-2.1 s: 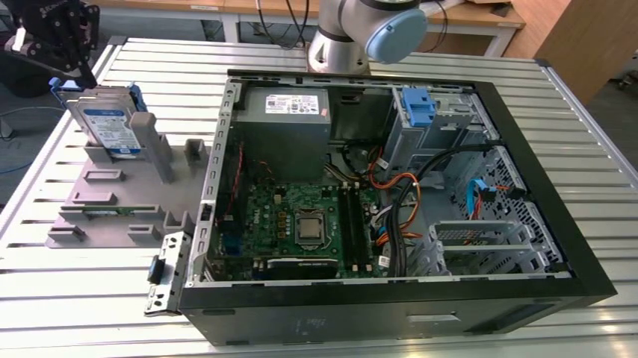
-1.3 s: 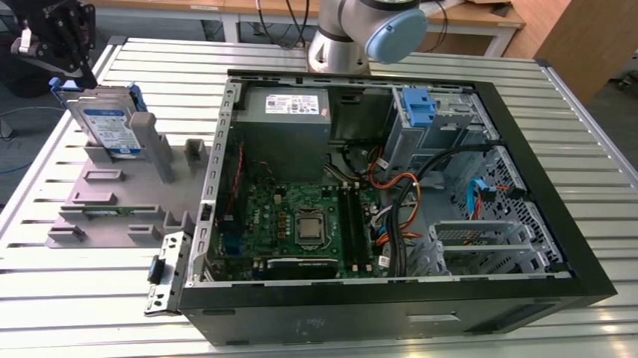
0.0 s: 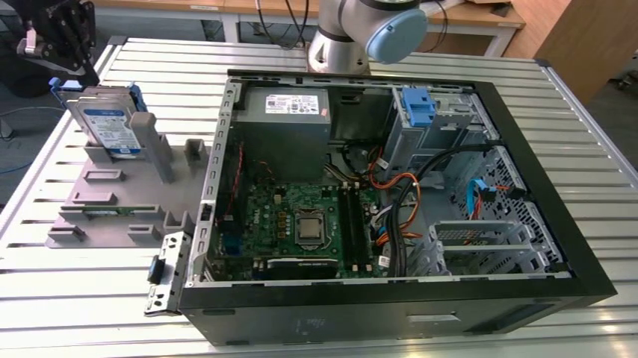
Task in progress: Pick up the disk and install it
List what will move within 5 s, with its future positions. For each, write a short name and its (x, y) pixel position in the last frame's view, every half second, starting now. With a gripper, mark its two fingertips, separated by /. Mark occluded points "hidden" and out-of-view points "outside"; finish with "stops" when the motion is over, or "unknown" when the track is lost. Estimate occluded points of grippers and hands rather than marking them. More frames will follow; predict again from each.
gripper: (90, 85)/(90, 85) (92, 84)/(92, 85) (92, 84)/(92, 85) (92, 84)/(92, 84) (92, 84)/(92, 84) (92, 84)/(92, 84) (94, 81)/(90, 87) (96, 76)/(86, 91) (98, 71)/(82, 93) stops

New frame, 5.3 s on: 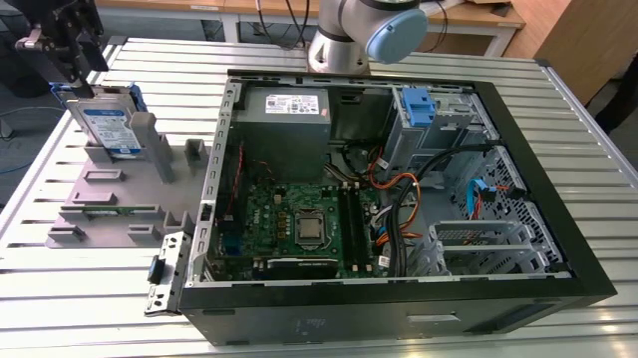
gripper: (100, 72)/(86, 97) (101, 75)/(89, 100) (102, 79)/(90, 104) (102, 84)/(92, 109) (104, 89)/(94, 113) (105, 90)/(95, 115) stops

